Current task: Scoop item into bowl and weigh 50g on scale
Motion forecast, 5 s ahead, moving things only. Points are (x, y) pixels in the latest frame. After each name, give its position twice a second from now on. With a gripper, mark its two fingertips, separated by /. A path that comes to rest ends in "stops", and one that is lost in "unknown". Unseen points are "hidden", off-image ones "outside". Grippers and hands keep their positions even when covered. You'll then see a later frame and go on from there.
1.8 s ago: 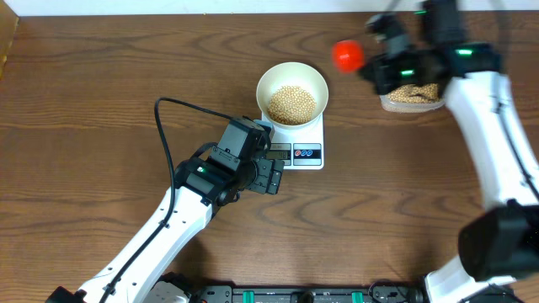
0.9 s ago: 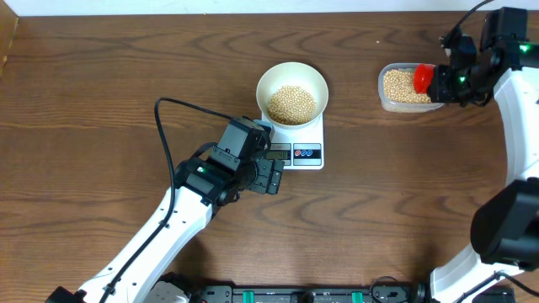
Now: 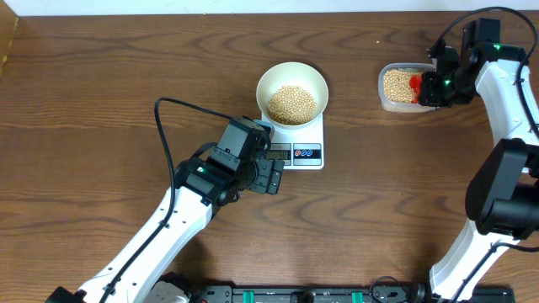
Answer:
red plastic scoop: (422, 87) (428, 83) (426, 81) (405, 75) (374, 71) (327, 85) (310, 96) stops
robot's right gripper: (420, 98)/(420, 98) (427, 92)/(427, 92) (426, 90)/(426, 90) (416, 83)/(416, 83) (376, 80)/(376, 80) (329, 94)/(329, 94) (314, 104)/(314, 104) stops

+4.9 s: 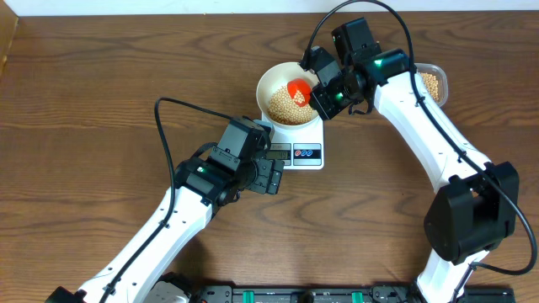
red plastic scoop: (307, 96) (305, 96) (304, 94) (315, 84) (321, 80) (317, 85) (309, 93) (308, 93) (307, 92) (308, 91) (315, 85)
robot's right gripper: (312, 103)/(312, 103) (311, 103)/(311, 103) (309, 103)/(309, 103) (323, 89)/(323, 89) (328, 86)/(328, 86) (322, 93)/(322, 93) (313, 100)/(313, 100) (314, 100)/(314, 100) (314, 98)/(314, 98) (316, 97)/(316, 97) (318, 94)/(318, 94)

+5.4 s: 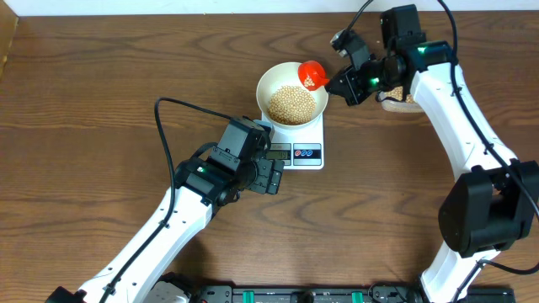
red plastic scoop: (321, 80) (319, 80) (319, 80) (343, 74) hidden hidden hidden (483, 57) (471, 69) (455, 85) (440, 94)
robot's right gripper: (327, 87)/(327, 87) (326, 87)/(326, 87) (326, 87)/(326, 87) (341, 84)/(341, 84) (429, 80)/(429, 80) (438, 93)/(438, 93) (440, 88)/(440, 88) (462, 78)/(462, 78) (491, 91)/(491, 91) (452, 101)/(452, 101) (430, 101)/(430, 101)

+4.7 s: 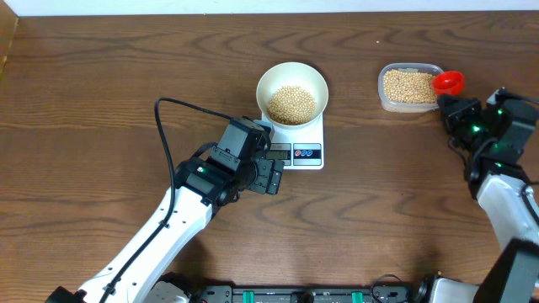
red plastic scoop: (449, 91) (434, 96) (428, 98) stops
robot's right gripper: (441, 96)/(441, 96) (426, 98)/(428, 105) (421, 85)/(423, 111) (425, 80)/(427, 107) (438, 78)/(437, 107) (443, 113)/(456, 134) (434, 135)/(464, 146) (436, 136)/(474, 150) (425, 148)/(473, 153) (411, 167)/(457, 172) (411, 166)/(458, 170)

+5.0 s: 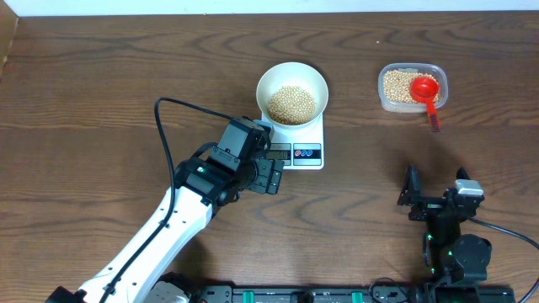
robot's left gripper: (247, 159)/(281, 171) (247, 159)/(281, 171) (247, 159)/(281, 171) (245, 159)/(279, 170) (220, 140)/(256, 150) (166, 131)/(208, 140) (162, 156)/(203, 161) (158, 170)/(198, 172) stops

